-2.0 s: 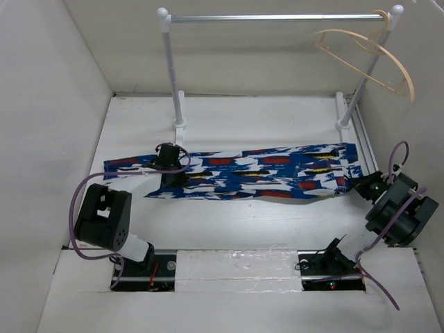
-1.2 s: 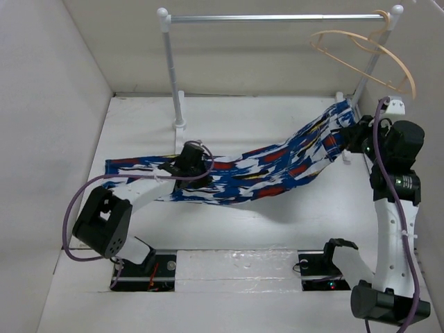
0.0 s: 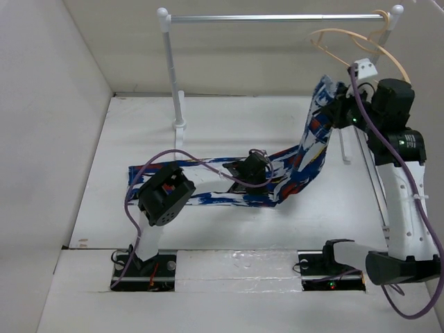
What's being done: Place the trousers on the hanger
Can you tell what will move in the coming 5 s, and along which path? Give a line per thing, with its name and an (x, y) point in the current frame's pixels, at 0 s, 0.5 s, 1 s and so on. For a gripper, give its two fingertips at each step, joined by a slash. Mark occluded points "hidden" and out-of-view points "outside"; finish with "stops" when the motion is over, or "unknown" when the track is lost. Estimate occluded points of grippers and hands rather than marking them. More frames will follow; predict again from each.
blue patterned trousers: (246, 171) (218, 167) (197, 180) stops
robot's left gripper: (266, 193)/(267, 193) (127, 95)/(128, 94) (111, 111)/(117, 105) (166, 166)/(172, 161) (145, 175)/(149, 169) (222, 162)/(224, 162) (223, 199)/(225, 198) (230, 163)/(231, 162) (222, 158)/(224, 158) (223, 166)/(225, 167) (224, 167)/(225, 168)
robot's right gripper: (322, 107)/(323, 107) (214, 105)/(214, 105) (166, 183)/(174, 173) (241, 183)/(241, 183) (260, 197)/(260, 197) (248, 159)/(248, 159) (247, 163)/(247, 163) (267, 89)/(267, 89) (383, 52)/(412, 45) (375, 67)/(394, 62) (373, 64)/(377, 62)

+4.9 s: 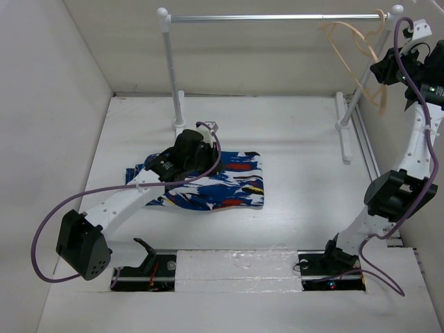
beige clothes hanger: (357, 58) (349, 51) (339, 66) (317, 113) (298, 151) (290, 159) (283, 166) (279, 172) (275, 181) (269, 182) (264, 178)
robot's left gripper: (224, 167)/(225, 168) (224, 167)/(225, 167) (226, 149)/(233, 150) (241, 135)/(253, 136) (276, 143)/(286, 142) (283, 151)/(295, 148) (292, 156)/(294, 155) (282, 172)/(284, 172) (280, 173)/(281, 172) (265, 186)/(266, 185) (263, 171)/(264, 170)
robot's right gripper: (372, 66)/(377, 64) (361, 59)/(364, 57) (358, 64)/(362, 63) (335, 97)/(339, 96) (302, 153)/(304, 151) (295, 162)/(298, 160) (290, 176)/(298, 172) (287, 186)/(301, 177) (283, 188)/(289, 184) (278, 178)/(278, 178) (268, 176)/(269, 175)

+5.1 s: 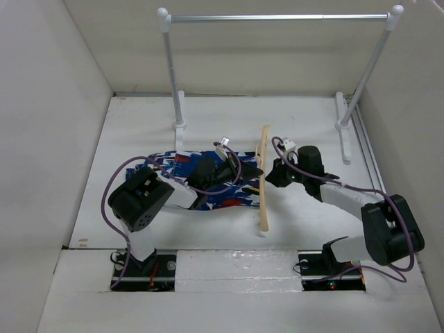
beige clothes hanger: (263, 177) (262, 182) (261, 184) (261, 185) (262, 186) (260, 188) (262, 189) (262, 189) (263, 189) (263, 185) (264, 179)
robot's left gripper: (262, 171)/(263, 171) (261, 176)/(261, 175) (260, 175)/(261, 174) (257, 177)/(257, 176) (263, 177)/(263, 176) (259, 179)/(259, 177) (261, 180)/(262, 179) (263, 179)/(263, 179) (262, 180)/(263, 179) (265, 175)/(271, 172) (268, 177)/(271, 176)
robot's right gripper: (265, 178)/(267, 177) (260, 175)/(264, 173) (259, 177)/(263, 174) (263, 166)/(267, 163) (262, 175)/(265, 172) (272, 171)/(277, 166) (258, 208)/(263, 198) (261, 202)/(268, 191) (255, 211)/(258, 207) (258, 204)/(258, 204) (263, 206)/(264, 205)

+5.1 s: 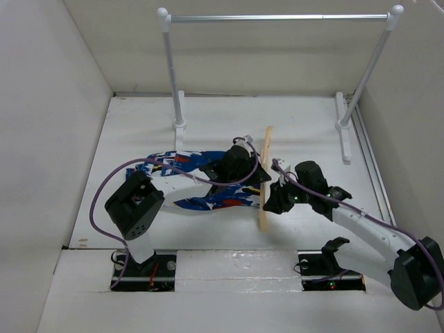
blue patterned trousers: (197, 180) (197, 180) (197, 180) (197, 180) (198, 180) (216, 176) (234, 175) (239, 175) (239, 171) (239, 168) (238, 165)
beige clothes hanger: (264, 178) (267, 187) (267, 184) (263, 182) (261, 182) (252, 182) (240, 182) (234, 179) (236, 170) (237, 162) (236, 155)
robot's left gripper: (267, 178)/(270, 178) (264, 185)/(266, 184) (265, 175)/(266, 174) (258, 179)/(260, 178) (256, 180)/(258, 179) (249, 178)/(251, 177) (232, 180)/(235, 179) (231, 177)/(234, 176) (238, 162)/(241, 161) (241, 147)/(244, 147) (236, 144)/(239, 144)
robot's right gripper: (263, 208)/(267, 205) (278, 189)/(281, 186) (273, 174)/(273, 173) (263, 179)/(268, 176) (256, 181)/(258, 179) (270, 172)/(270, 172) (300, 170)/(300, 170) (301, 176)/(301, 176) (297, 178)/(306, 176) (243, 177)/(251, 163) (218, 175)/(229, 167)

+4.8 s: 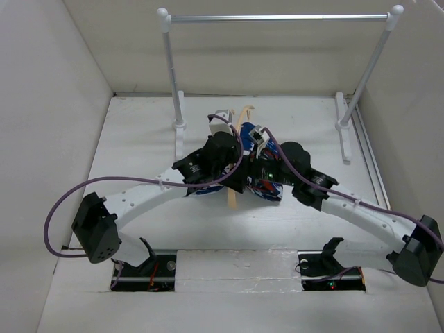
blue patterned trousers: (239, 166) (237, 163) (236, 164) (238, 157) (248, 146) (287, 115) (316, 97) (330, 96) (336, 94) stops
beige clothes hanger: (237, 156) (236, 155) (236, 156) (239, 147) (253, 129) (293, 89) (325, 65) (346, 62) (357, 65) stops
robot's left gripper: (238, 145)/(241, 145) (237, 144)/(240, 144) (237, 145)/(241, 145) (229, 134)/(241, 132) (198, 87)/(218, 86) (205, 124)/(224, 123) (200, 135)/(219, 134) (202, 137)/(221, 136) (203, 137)/(223, 136) (202, 136)/(226, 134) (198, 132)/(223, 130)
robot's right gripper: (220, 178)/(230, 169) (226, 172)/(238, 165) (216, 177)/(224, 173) (221, 169)/(222, 168) (238, 140)/(239, 139) (285, 79)/(286, 80) (311, 62)/(311, 63) (332, 61)/(332, 62) (339, 67)/(340, 69) (350, 71)/(363, 77) (366, 77)/(394, 78)

